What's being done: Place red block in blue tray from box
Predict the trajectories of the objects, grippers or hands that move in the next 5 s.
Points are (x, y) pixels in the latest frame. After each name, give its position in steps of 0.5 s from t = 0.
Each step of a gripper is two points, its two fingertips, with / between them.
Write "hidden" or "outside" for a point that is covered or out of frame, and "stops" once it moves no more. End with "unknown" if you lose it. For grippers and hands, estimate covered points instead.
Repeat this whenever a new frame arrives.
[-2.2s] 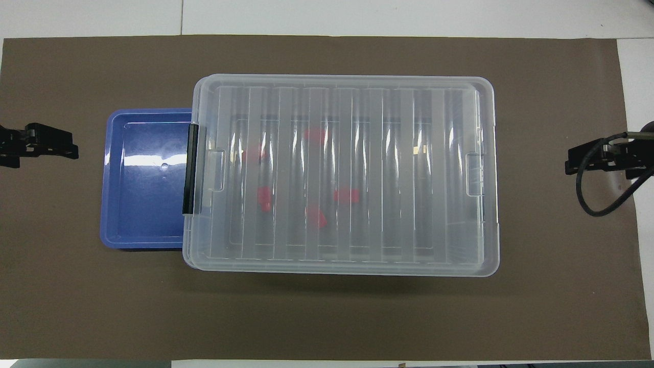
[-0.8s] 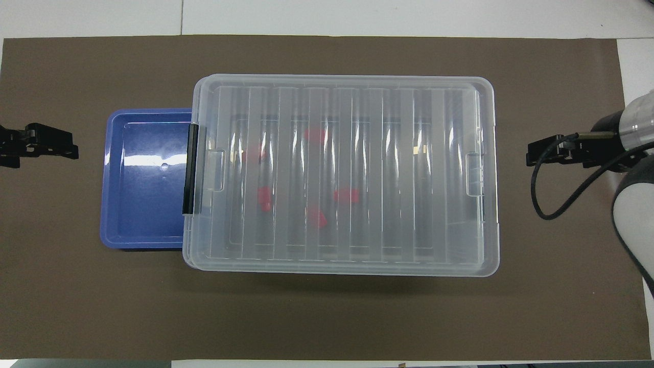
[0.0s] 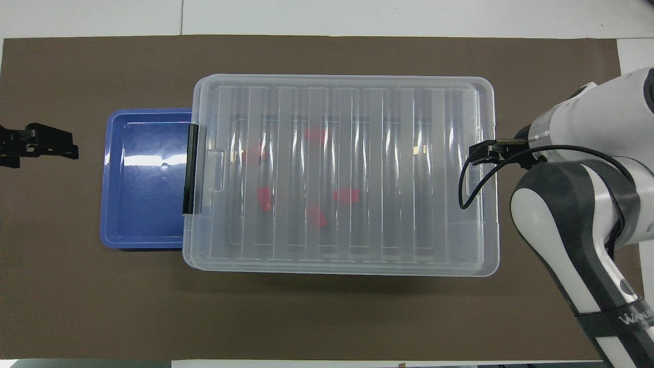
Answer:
clear plastic box lid: (345, 174) (346, 174) (361, 174) (384, 175) (409, 175) (432, 177) (445, 177) (451, 178) stops
robot's left gripper: (68, 150)/(12, 159) (68, 150)/(12, 159) (69, 150)/(13, 159) (71, 150)/(16, 159) (70, 150)/(15, 160) (74, 150)/(19, 159) (131, 148)/(78, 152) (216, 161)/(170, 168) (268, 175)/(226, 182) (272, 182)/(234, 189) (280, 191)/(244, 198)
robot's right gripper: (518, 167)/(474, 165) (523, 173)/(480, 172) (545, 171)/(502, 172) (575, 170)/(532, 171) (600, 171)/(556, 173) (619, 173)/(575, 176) (630, 174)/(586, 178) (636, 175)/(592, 179) (638, 176)/(594, 180) (646, 166)/(600, 171) (642, 155)/(592, 165)

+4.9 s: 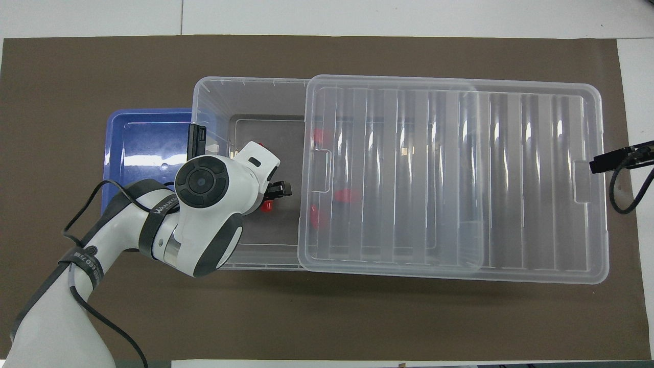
red block: (265, 199) (265, 199) (267, 199) (248, 197) (165, 185) (142, 179) (135, 176) (149, 175) stops
robot's left gripper: (278, 189)/(241, 196) (278, 193)/(254, 200) (272, 195)/(259, 199) (227, 190)/(211, 196) (158, 181)/(141, 185) (129, 176)/(114, 178) (148, 173)/(135, 173) (154, 174)/(141, 174) (160, 173)/(135, 172) (132, 154)/(88, 155) (96, 139)/(43, 140)
robot's right gripper: (646, 157)/(597, 166) (631, 163)/(580, 172) (633, 177)/(580, 187) (630, 177)/(577, 186) (630, 177)/(577, 186) (631, 176)/(578, 186) (627, 174)/(573, 184) (629, 163)/(575, 172) (629, 161)/(575, 170) (630, 161)/(576, 170) (630, 151)/(575, 160)

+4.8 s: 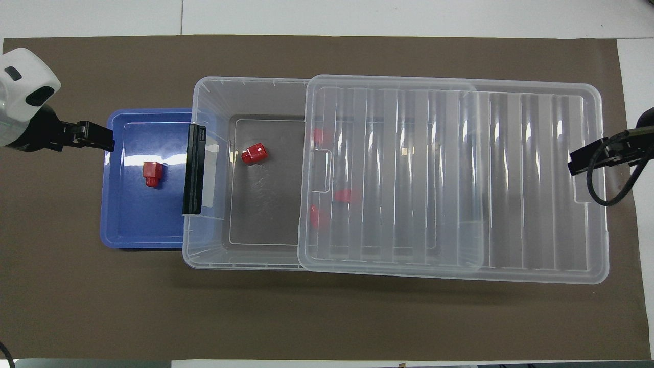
clear plastic box lid: (454, 178) (454, 178) (454, 178) (452, 178) (441, 177) (423, 176) (409, 176) (387, 176) (377, 175) (367, 175) (360, 175)
robot's left gripper: (106, 143)/(57, 143) (95, 137)/(39, 140) (88, 143)/(32, 146) stops
robot's right gripper: (630, 159)/(576, 169) (643, 155)/(606, 161) (636, 174)/(635, 174) (616, 176)/(616, 176) (599, 174)/(599, 174) (575, 171)/(575, 171) (561, 172)/(560, 172) (536, 173)/(535, 173) (524, 172)/(524, 172) (516, 172)/(516, 172) (510, 173)/(509, 173)

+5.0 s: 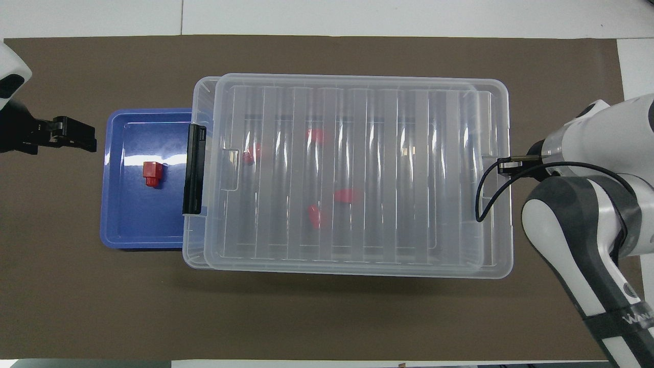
robot's right gripper: (510, 173)/(509, 173) (508, 173)/(508, 173) (506, 173)/(506, 173) (498, 174)/(498, 174) (508, 171)/(507, 171) (555, 183)/(552, 183) (602, 188)/(559, 186) (610, 178)/(556, 175) (613, 168)/(558, 165) stops

